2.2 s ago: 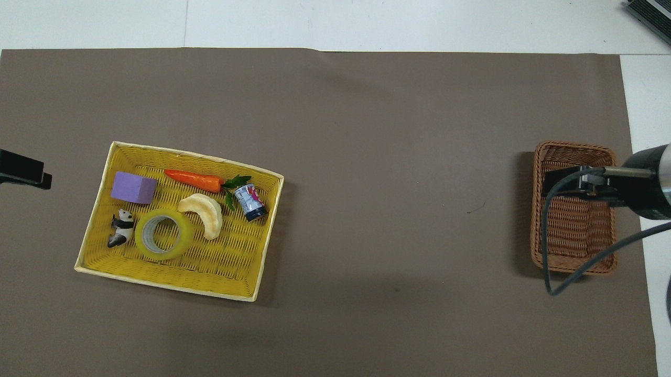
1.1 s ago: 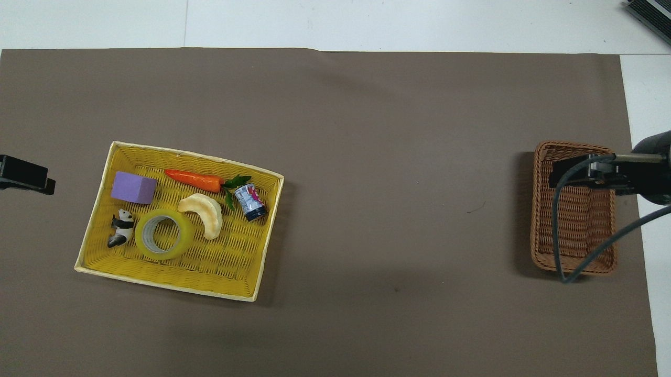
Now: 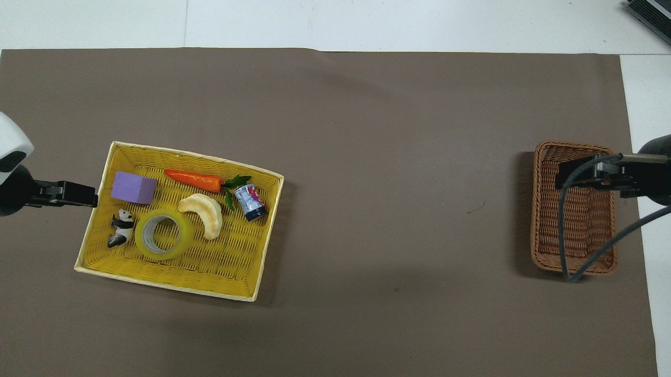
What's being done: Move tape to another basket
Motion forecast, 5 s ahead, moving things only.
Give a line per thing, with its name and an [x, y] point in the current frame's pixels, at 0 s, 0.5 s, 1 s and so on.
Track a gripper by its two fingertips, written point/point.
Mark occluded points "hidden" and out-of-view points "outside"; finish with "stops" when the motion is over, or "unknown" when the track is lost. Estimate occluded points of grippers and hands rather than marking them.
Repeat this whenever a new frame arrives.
yellow tape roll: [164, 234] [164, 234] [164, 234] [164, 234] [159, 235] [148, 230] [139, 218] [161, 218] [235, 221] [344, 234] [385, 230]
robot's left gripper: [92, 201]/[39, 202] [103, 208]/[52, 208] [136, 227]/[93, 228] [160, 244]/[124, 246] [151, 248]/[142, 248] [136, 232]/[126, 233] [127, 221]/[116, 222] [174, 220]/[165, 222] [265, 233]/[255, 235] [336, 240]/[326, 244] [385, 229]/[376, 234]
robot's right gripper: [626, 190]/[561, 182] [626, 191]/[561, 182] [626, 191]/[561, 182] [625, 191]/[561, 183] [625, 191]/[561, 183] [626, 191]/[561, 183] [625, 191]/[560, 183] [623, 191]/[559, 183] [618, 192]/[554, 185] [616, 193]/[552, 186] [566, 188]/[510, 180]

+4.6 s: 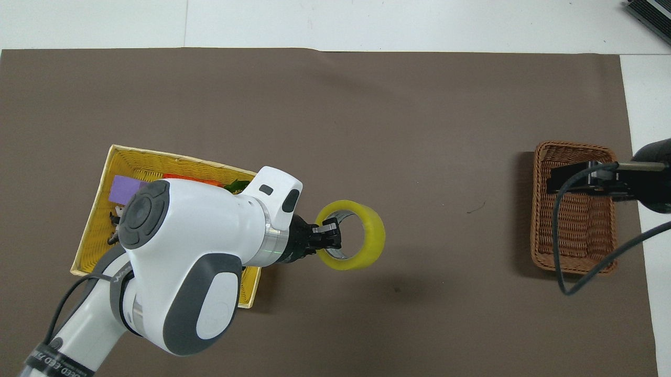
yellow tape roll: [350, 236] [397, 228] [407, 229] [412, 234] [419, 237] [423, 237] [427, 237] [502, 197] [550, 179] [569, 181] [573, 199]
robot's left gripper: [348, 239]/[339, 243] [393, 231]/[384, 236] [395, 232]/[386, 238] [404, 240]/[394, 245] [408, 239]/[399, 245] [414, 241]/[404, 246] [427, 231]/[397, 247] [399, 205]/[362, 231] [306, 172]/[270, 198] [233, 155]/[195, 179] [138, 159]/[90, 169]
robot's right gripper: [603, 189]/[542, 182] [540, 187]/[489, 178] [488, 186]/[450, 171] [455, 199]/[419, 191] [455, 224]/[419, 216] [446, 231]/[424, 224] [463, 223]/[442, 213] [535, 198]/[520, 184] [580, 185]/[567, 172] [604, 192]/[589, 184] [604, 210]/[590, 209]

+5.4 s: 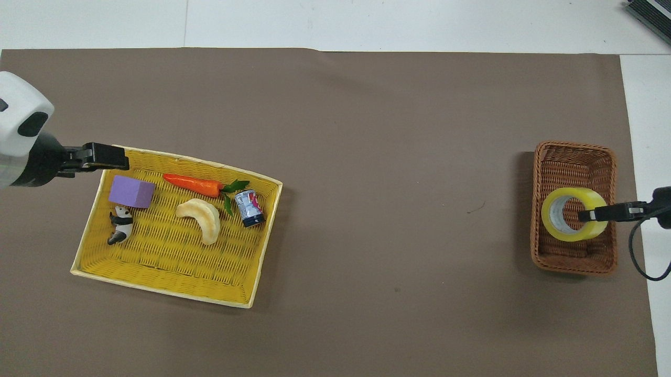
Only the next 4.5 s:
robot's left gripper: [96, 170]/[39, 171] [68, 173]/[8, 173] [64, 183]/[5, 184] stops
robot's right gripper: [599, 224]/[588, 226] [598, 225]/[588, 229] [631, 199]/[610, 205] [655, 152]/[618, 156] [644, 133]/[592, 132] [605, 157]/[548, 148] [603, 181]/[539, 169] [614, 187]/[550, 182] stops

